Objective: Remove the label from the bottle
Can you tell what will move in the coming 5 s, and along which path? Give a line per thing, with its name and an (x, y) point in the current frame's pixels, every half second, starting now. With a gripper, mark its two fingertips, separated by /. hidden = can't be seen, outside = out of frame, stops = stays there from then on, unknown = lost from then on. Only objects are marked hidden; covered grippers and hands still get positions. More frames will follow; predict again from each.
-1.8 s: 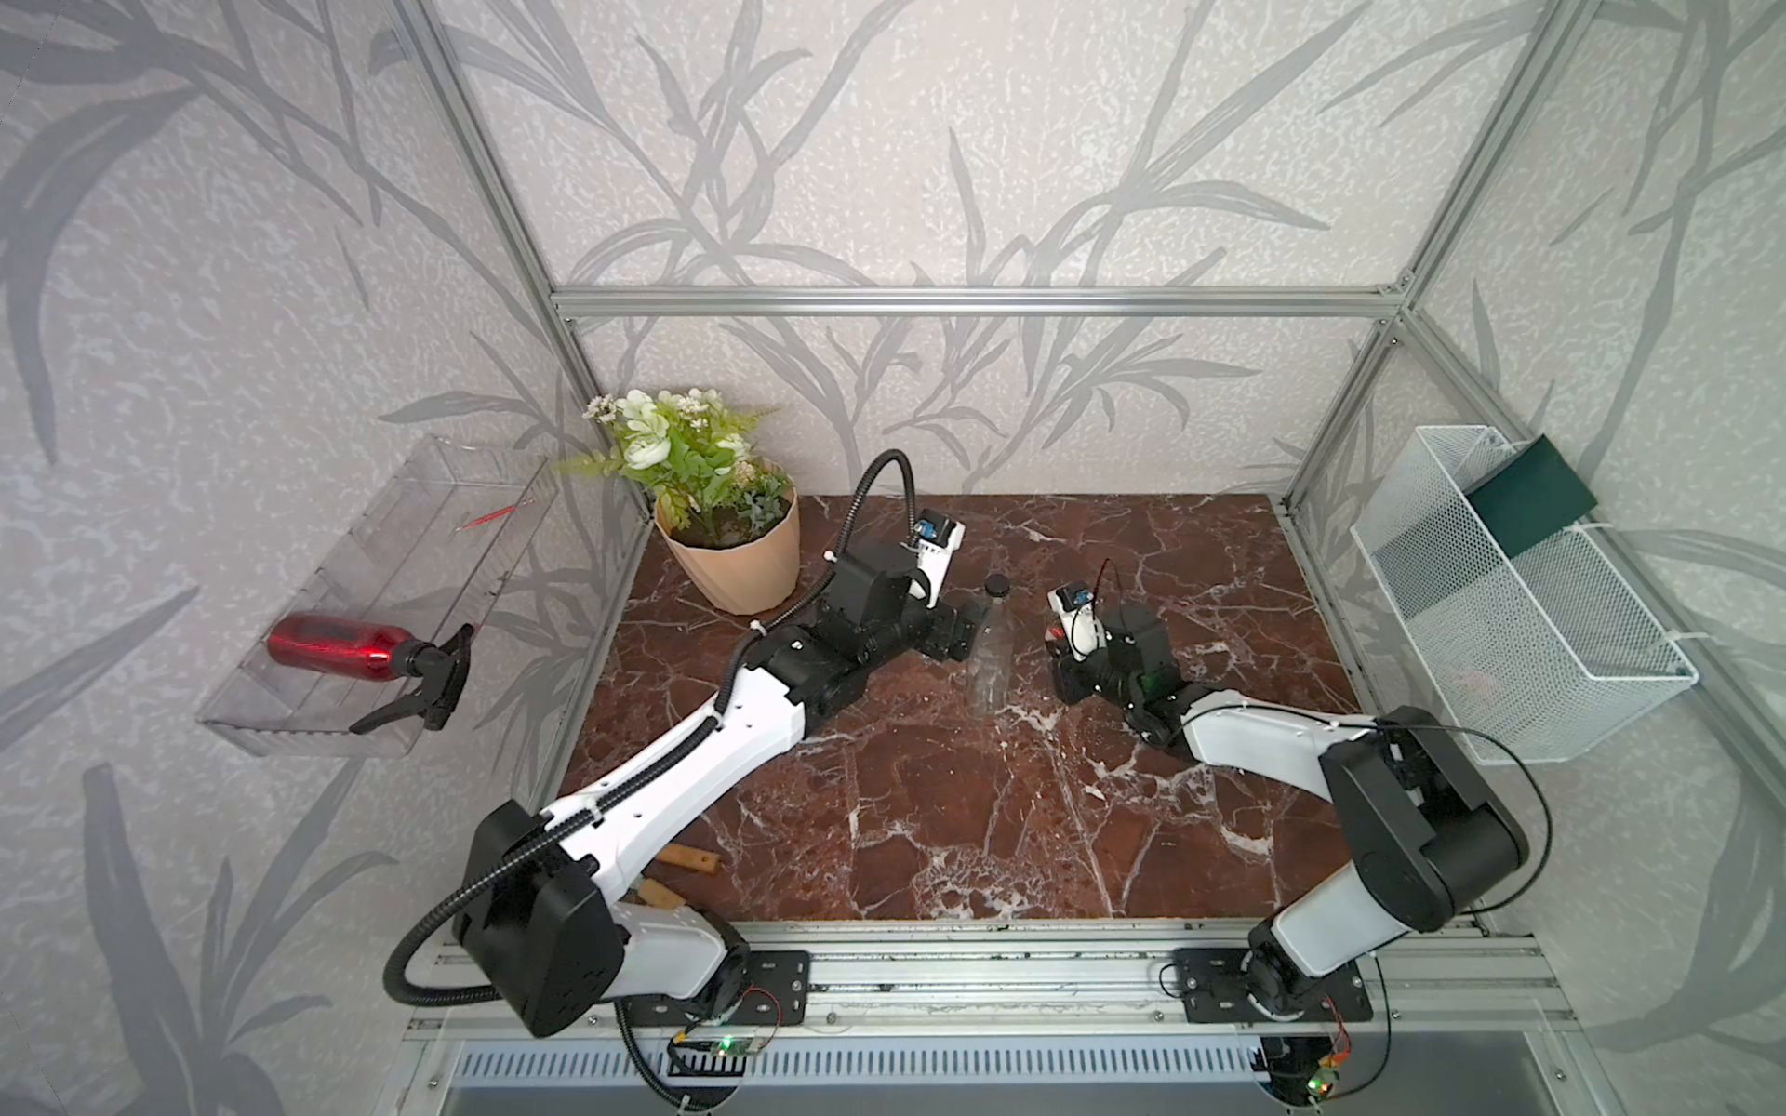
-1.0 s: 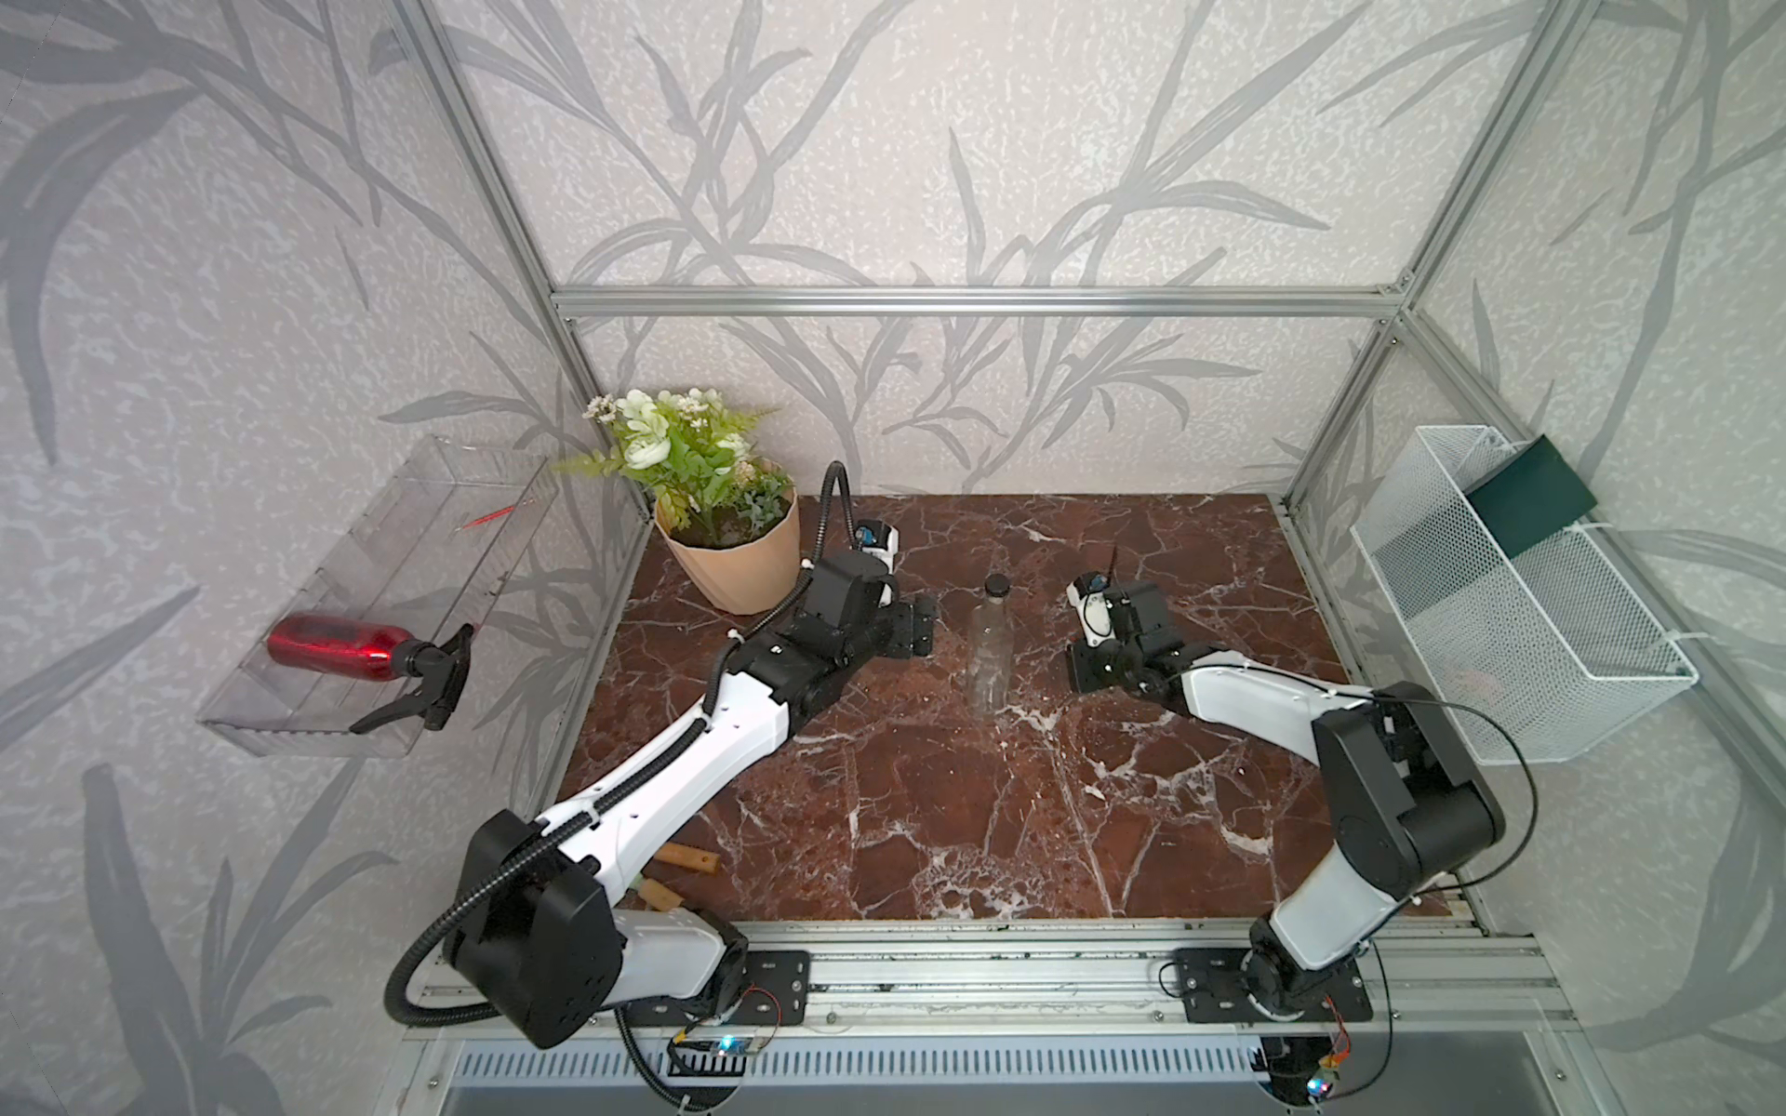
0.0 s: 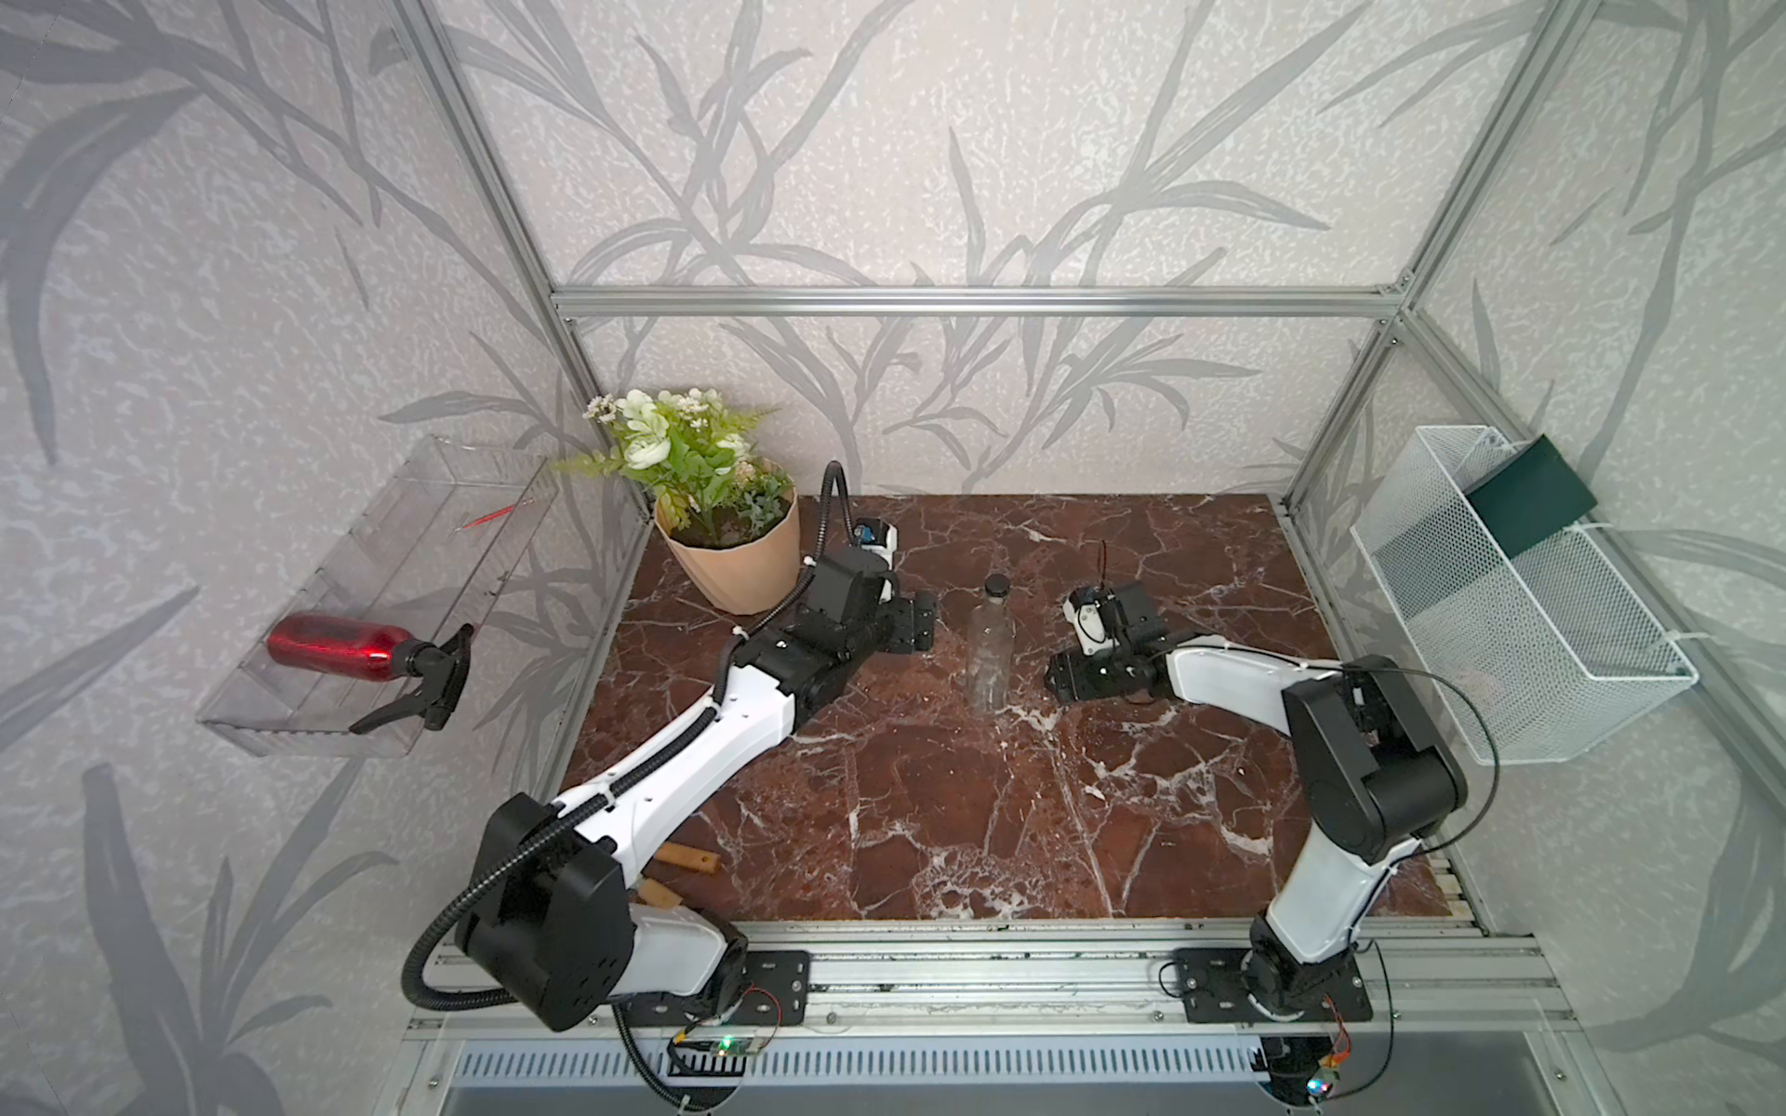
small white label: hidden hidden hidden (1052, 695) (1061, 700) (1050, 710) (1037, 730) (1024, 751) (1014, 778) (991, 845) (982, 854)
robot's left gripper: (874, 595)/(933, 600) (874, 595)/(933, 600) (872, 601)/(930, 605) (856, 631)/(915, 631) (857, 641)/(914, 639) (876, 665)/(930, 664) (915, 715)/(959, 713) (960, 734)/(999, 741) (973, 738)/(1013, 747) (978, 743)/(1019, 751) (944, 725)/(992, 732)
robot's right gripper: (1046, 681)/(1087, 675) (1062, 692)/(1109, 690) (1058, 696)/(1102, 698) (1038, 700)/(1068, 705) (1048, 704)/(1071, 709) (1036, 718)/(1056, 721) (1022, 749)/(1036, 744) (1016, 760)/(1029, 751) (1009, 773)/(1022, 763) (1009, 768)/(1024, 758) (1023, 760)/(1041, 751)

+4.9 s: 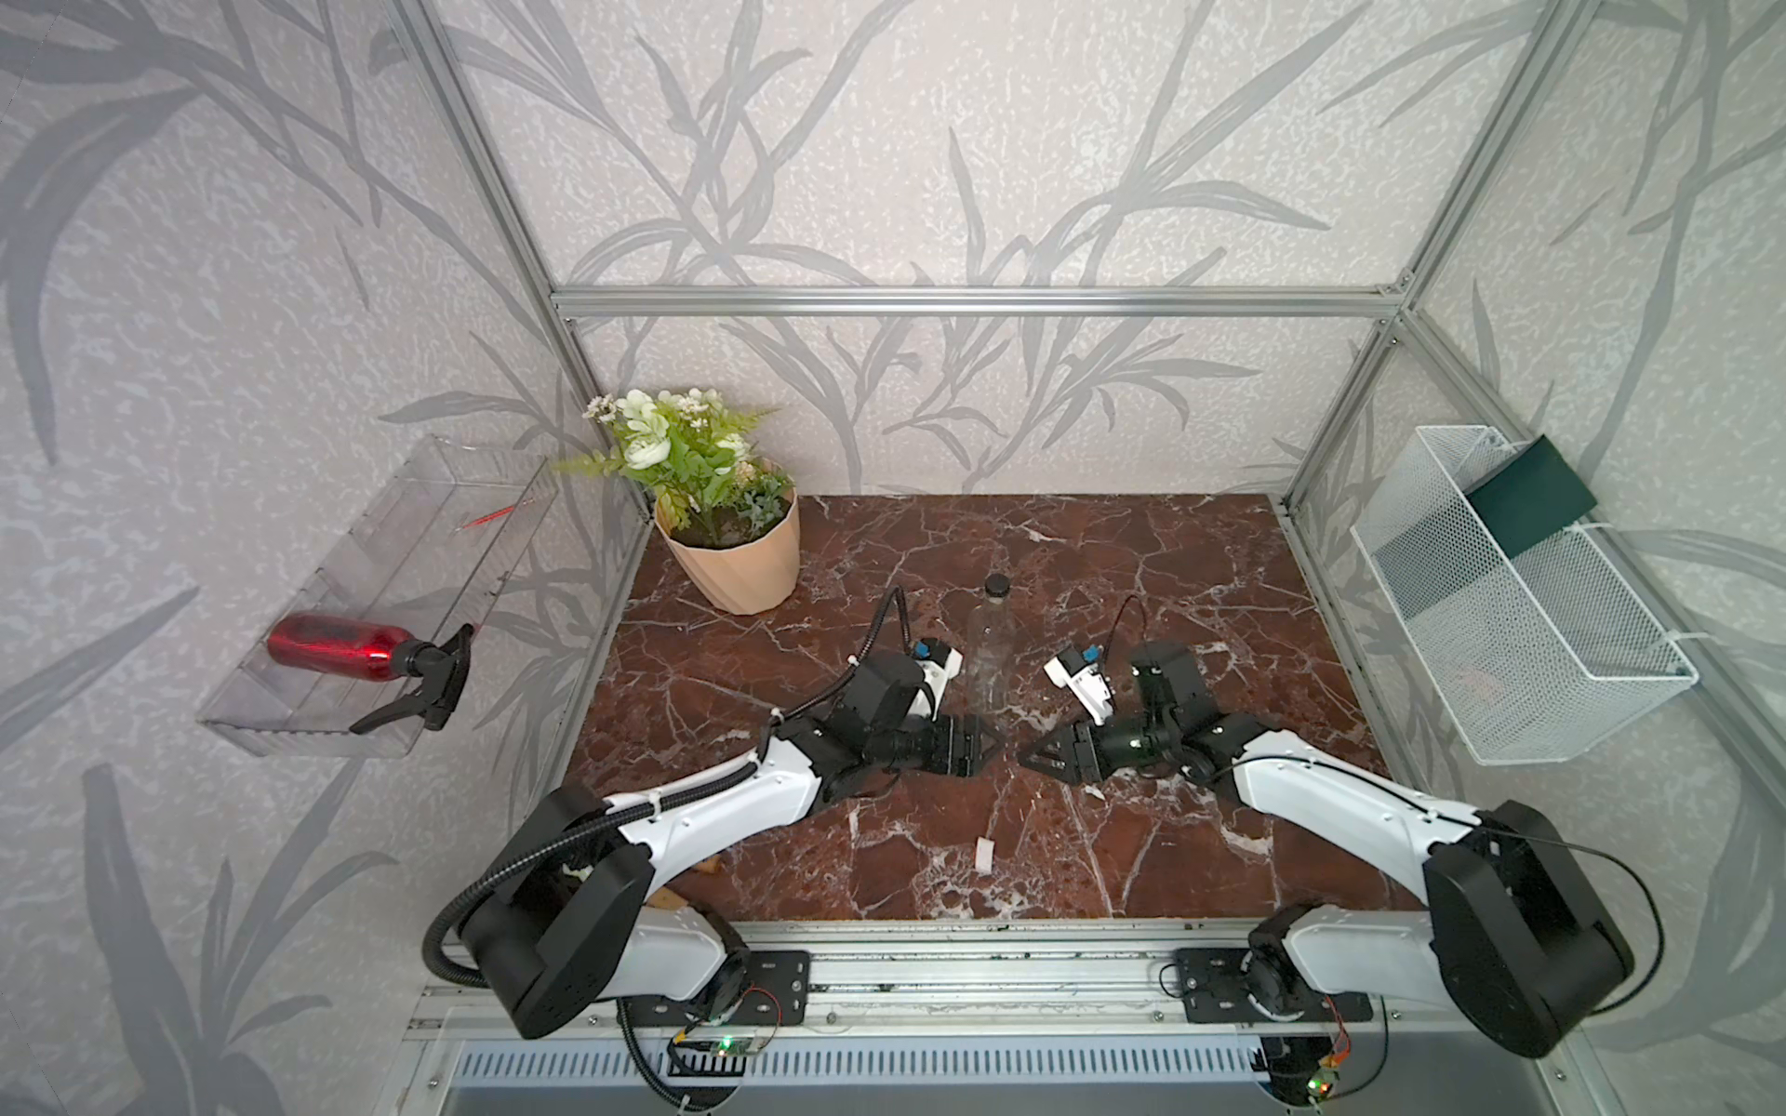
robot's left gripper: (957, 734)/(1002, 741) (867, 681)/(932, 683) (773, 633)/(847, 625) (723, 646)/(796, 634) (699, 642)/(772, 630) (677, 663)/(748, 646) stops
robot's right gripper: (1019, 759)/(1035, 750) (1043, 726)/(1091, 707) (1091, 662)/(1156, 652) (1142, 632)/(1211, 629) (1160, 650)/(1227, 651) (1152, 651)/(1217, 647) (1152, 648)/(1217, 643) (1141, 648)/(1204, 638) stops

